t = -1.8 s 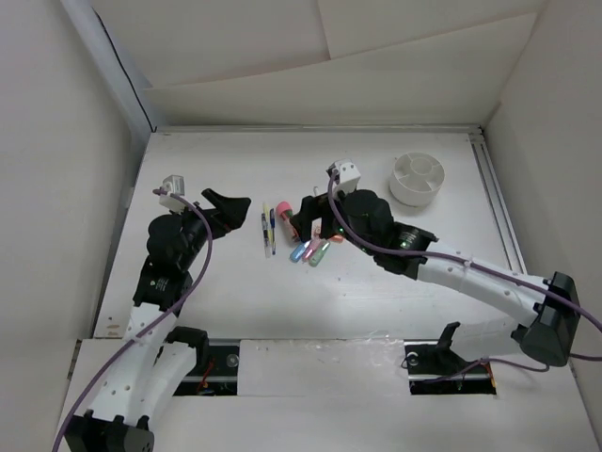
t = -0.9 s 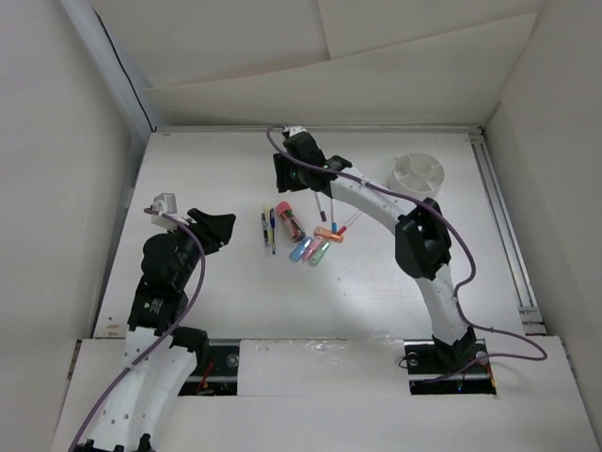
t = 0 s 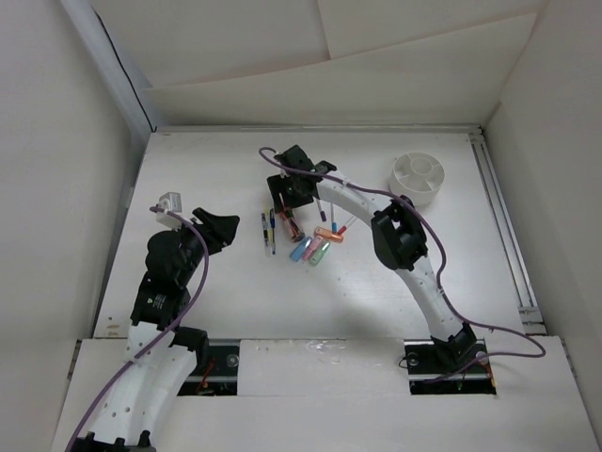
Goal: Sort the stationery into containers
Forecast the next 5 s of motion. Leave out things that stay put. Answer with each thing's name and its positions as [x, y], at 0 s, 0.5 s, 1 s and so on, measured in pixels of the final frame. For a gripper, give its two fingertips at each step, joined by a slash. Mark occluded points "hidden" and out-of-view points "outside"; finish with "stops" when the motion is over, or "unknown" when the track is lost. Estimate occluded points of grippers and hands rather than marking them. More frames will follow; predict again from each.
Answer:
clear tube with pink cap: [291, 221] [291, 222] [303, 179] [423, 126] [432, 144] [423, 151] [420, 158] [417, 165] [414, 172] hidden hidden
left gripper: [197, 208]/[239, 218] [201, 206]/[243, 216] [203, 205]/[245, 216] [208, 203]/[249, 216] stops
right gripper: [277, 212]/[294, 206] [279, 211]/[292, 206] [299, 162]/[313, 163] [432, 111]/[440, 122] [435, 129]/[445, 139] [423, 136]/[434, 146] [418, 145]/[430, 154] [414, 154]/[427, 161] [410, 161]/[424, 168] [402, 162]/[426, 171] [373, 160]/[395, 169]

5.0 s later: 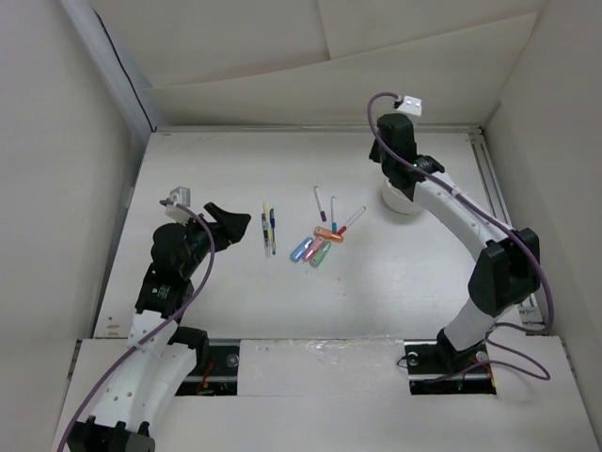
white marker with purple cap: [320, 203] [320, 203] [320, 203] [319, 202] [378, 140] [407, 129] [399, 155] [394, 172] hidden hidden hidden
right gripper: [373, 160]/[394, 169] [309, 193]/[326, 192] [311, 195]/[325, 194] [314, 193]/[322, 193] [378, 130]/[384, 133] [408, 119]/[414, 123] [399, 147]/[405, 149] [391, 167]/[400, 169] [385, 171]/[398, 173] [368, 181]/[382, 183] [348, 192]/[362, 193]

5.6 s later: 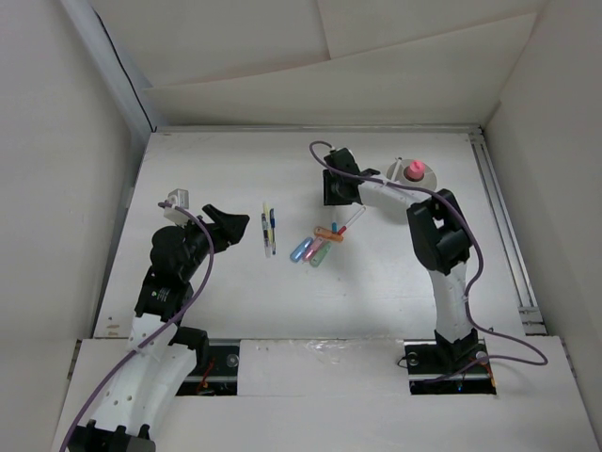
white marker with blue cap: [333, 215] [334, 215] [350, 194] [375, 162] [399, 133] [398, 149] [396, 165] [396, 171] hidden hidden hidden
right gripper: [325, 205]/[340, 205] [329, 205]/[338, 205] [347, 182]/[355, 183] [374, 149]/[381, 152] [399, 120]/[405, 124] [396, 140]/[403, 143] [394, 160]/[401, 162] [391, 167]/[401, 170] [383, 170]/[397, 173] [381, 171]/[396, 175] [365, 192]/[381, 197]

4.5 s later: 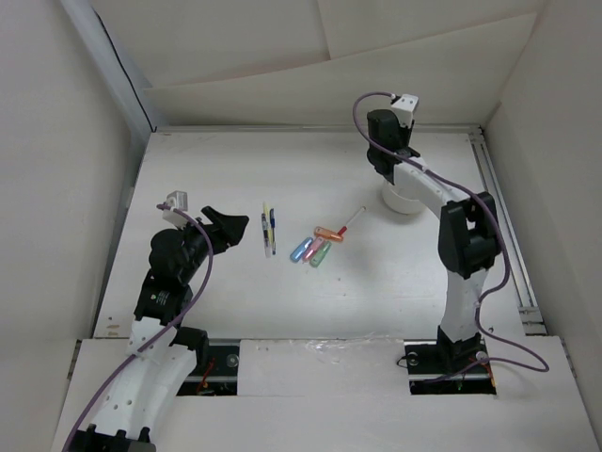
white marker with red cap: [351, 220] [351, 220] [351, 220] [351, 220] [351, 216] [352, 214] [352, 213] [353, 209] [353, 201] [381, 163] [399, 153]
right gripper: [382, 170]/[397, 174] [366, 191]/[381, 196] [351, 210]/[367, 215] [352, 212]/[363, 216] [349, 205]/[358, 208] [349, 199]/[357, 203] [350, 198]/[358, 201] [350, 194]/[358, 197] [351, 185]/[358, 188] [380, 150]/[387, 154] [396, 148]/[403, 151]

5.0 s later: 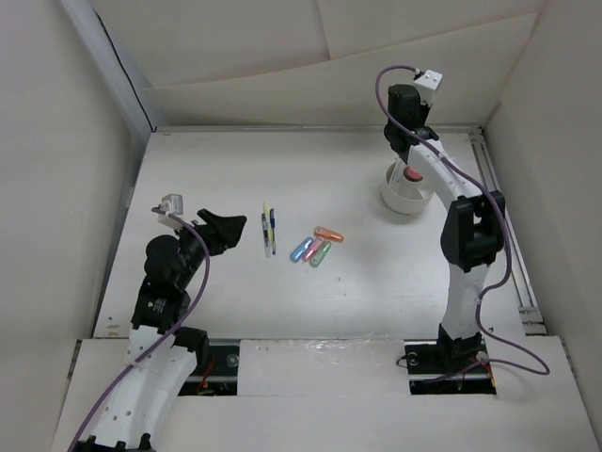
white marker with red cap: [399, 153] [394, 165] [393, 168] hidden [393, 170] stops
right gripper: [396, 149]/[404, 152] [391, 161]/[399, 164] [387, 166]/[396, 169] [378, 171]/[392, 175] [361, 178]/[379, 184] [332, 218]/[349, 218] [318, 231]/[335, 229] [309, 232]/[326, 227] [304, 227]/[322, 222] [306, 223]/[322, 219] [310, 222]/[321, 217]

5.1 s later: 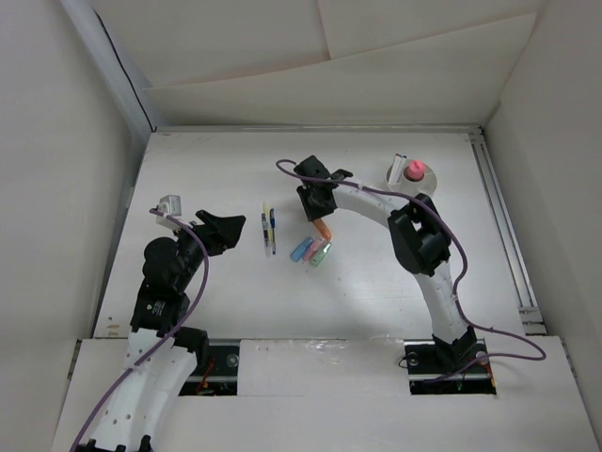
orange mini highlighter: [322, 227] [336, 190] [408, 139] [438, 142] hidden hidden hidden hidden hidden hidden hidden
right gripper: [310, 221]/[321, 217] [327, 181]/[339, 180] [405, 124]/[414, 132] [435, 132]/[444, 140] [422, 155]/[431, 159] [415, 166]/[427, 170] [400, 170]/[414, 175] [377, 171]/[393, 178] [353, 189]/[370, 195] [329, 233]/[345, 234] [317, 255]/[332, 253]

